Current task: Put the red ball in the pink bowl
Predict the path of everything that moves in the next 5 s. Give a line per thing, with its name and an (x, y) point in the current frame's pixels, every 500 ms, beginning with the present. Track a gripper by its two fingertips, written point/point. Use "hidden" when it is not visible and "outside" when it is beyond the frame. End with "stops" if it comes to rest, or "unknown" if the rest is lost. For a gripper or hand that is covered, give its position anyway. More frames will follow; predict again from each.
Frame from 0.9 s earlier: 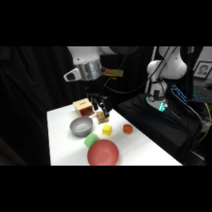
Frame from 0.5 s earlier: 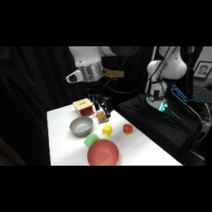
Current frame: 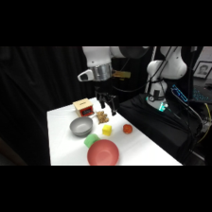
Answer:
gripper: (104, 108)/(114, 114) (109, 108)/(118, 115) (112, 110)/(120, 116) (117, 112)/(124, 118) (118, 115)/(126, 121) (123, 120)/(132, 127) (125, 122)/(134, 129) (125, 123)/(134, 130) (125, 123)/(133, 131) (128, 127)/(131, 130) (128, 128)/(129, 128)

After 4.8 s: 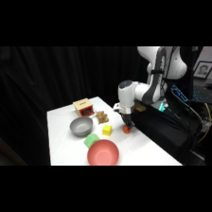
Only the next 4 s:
red ball: (127, 129) (125, 126) (123, 124) (120, 122) (114, 127) (108, 134) (102, 144) (99, 150) (101, 155)
gripper: (128, 128)/(129, 129) (129, 125)/(130, 126) (128, 121)/(129, 121) (122, 120)/(123, 121) (117, 125)/(117, 126) (110, 132)/(111, 133) (104, 142)/(104, 143) (101, 148)/(102, 149) (101, 147)/(106, 154)

